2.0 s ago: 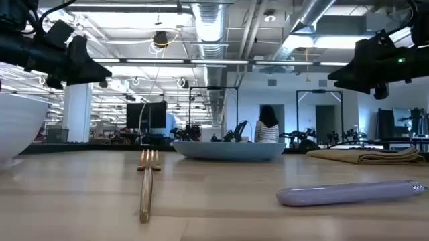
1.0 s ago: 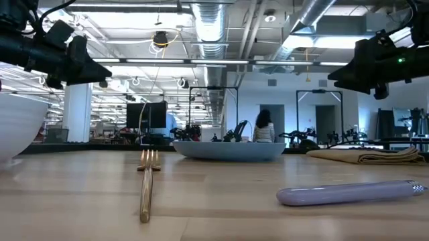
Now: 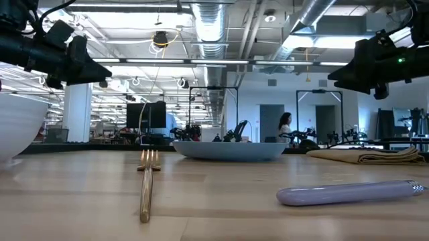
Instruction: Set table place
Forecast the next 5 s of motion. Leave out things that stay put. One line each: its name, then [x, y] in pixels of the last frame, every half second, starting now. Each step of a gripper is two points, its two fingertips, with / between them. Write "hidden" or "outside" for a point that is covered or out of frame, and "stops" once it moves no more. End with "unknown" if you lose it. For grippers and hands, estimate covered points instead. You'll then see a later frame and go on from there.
robot's right gripper: [328, 77]/[335, 85] [328, 77]/[335, 85] [328, 73]/[334, 84] [328, 76]/[335, 87] [328, 55]/[333, 67] [306, 72]/[319, 81] [263, 105]/[276, 112] [259, 132]/[273, 138] [257, 148]/[271, 153] [260, 155]/[262, 156] [263, 159]/[264, 159]

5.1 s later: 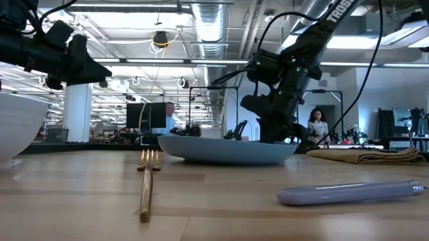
light blue plate: [227, 150] [231, 152] [235, 154] [239, 155] stops
robot's left gripper: [105, 80]/[111, 76] [105, 80]/[111, 76] [105, 80]/[111, 76] [106, 80]/[111, 76] [108, 77]/[113, 70] outside outside [88, 22]/[84, 10] [71, 40]/[65, 29] [23, 75]/[11, 66] [5, 103]/outside
robot's right gripper: [263, 159]/[264, 160] [268, 164]/[269, 164] [264, 162]/[272, 166] [256, 125]/[264, 129] [248, 50]/[253, 58] [248, 67]/[254, 74] [240, 76]/[247, 82] [243, 73]/[250, 79] stops

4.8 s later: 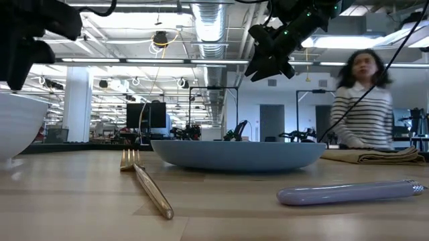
white ribbed bowl: [15, 126] [15, 126] [15, 126] [15, 126] [18, 125] [47, 50] [110, 60] [174, 70] [216, 84] [228, 103] [240, 122]
robot's left gripper: [15, 90]/[2, 82] outside [0, 132]/outside outside outside [52, 79]/[52, 79] [145, 51]/[145, 51] [187, 77]/[187, 77] [218, 105]/[218, 105] [231, 132]/[231, 132] [231, 134]/[231, 134]
robot's right gripper: [245, 75]/[251, 80] [245, 75]/[251, 80] [245, 75]/[251, 81] [245, 75]/[251, 81] [245, 75]/[251, 80] [245, 75]/[251, 80] [247, 77]/[253, 83] [280, 71]/[288, 76] [304, 63]/[312, 68] stops

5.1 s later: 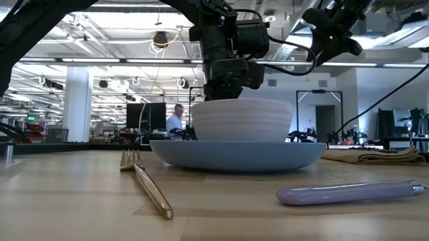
robot's left gripper: [231, 134]/[231, 134] [230, 134]/[230, 134] [228, 135]/[229, 132] [228, 103]/[229, 97] [196, 39]/[198, 31] outside [160, 18]/[159, 8] [144, 43]/[143, 34] [135, 72]/[134, 65] [134, 86]/[131, 77] [137, 115]/[133, 104]
robot's right gripper: [307, 62]/[315, 67] [307, 62]/[315, 67] [307, 62]/[315, 67] [307, 62]/[315, 67] [309, 64]/[316, 68] [308, 63]/[316, 68] [308, 63]/[316, 68] [299, 61]/[307, 66] [289, 80]/[297, 84] [288, 75]/[295, 79] [288, 73]/[294, 78]

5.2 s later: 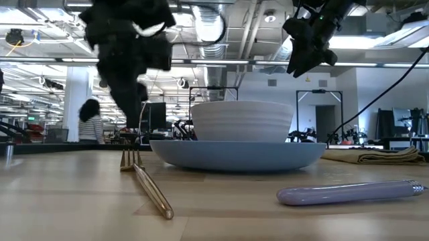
gold fork: [146, 183] [146, 183] [146, 183] [146, 183] [146, 183] [146, 180] [145, 174] [143, 167] [149, 133] [164, 58] [217, 35]
robot's left gripper: [137, 127]/[134, 118] [128, 145]/[127, 137] [135, 148]/[134, 140] [127, 154]/[126, 147] [137, 159]/[137, 151] [134, 165]/[135, 159] [135, 161]/[135, 160] [135, 148]/[135, 148] [126, 108]/[126, 108] [139, 51]/[139, 51] [181, 35]/[181, 35]
robot's right gripper: [287, 73]/[294, 77] [287, 72]/[293, 77] [286, 72]/[292, 77] [285, 72]/[292, 76] [285, 72]/[292, 76] [286, 72]/[293, 77] [286, 72]/[293, 77] [287, 72]/[293, 77] [287, 72]/[293, 77] [281, 66]/[288, 73] [264, 28]/[267, 43]

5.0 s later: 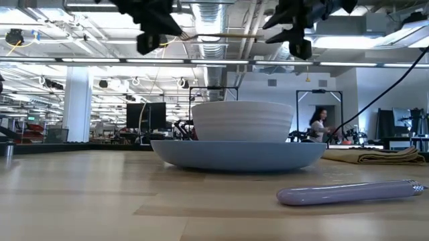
gold fork: [217, 35] [243, 56] [260, 64] [265, 62] [267, 63] [266, 66] [265, 68] [266, 70] [272, 76] [298, 76] [324, 66]
robot's left gripper: [181, 35]/[181, 35] [216, 46]/[216, 46] [225, 59]/[225, 59] [233, 56]/[233, 56] [237, 52]/[237, 52] [232, 58]/[232, 58] [230, 59]/[230, 59] [232, 58]/[232, 58] [233, 57]/[233, 57] [220, 51]/[222, 48] [207, 45]/[208, 41]
robot's right gripper: [264, 28]/[267, 43] [261, 35]/[265, 48] [263, 47]/[267, 54] [261, 54]/[266, 61] [255, 66]/[262, 74] [253, 68]/[259, 74] [255, 70]/[257, 72] [256, 71]/[258, 72] [262, 76]/[264, 78] [290, 85]/[291, 87] [312, 76]/[315, 78]

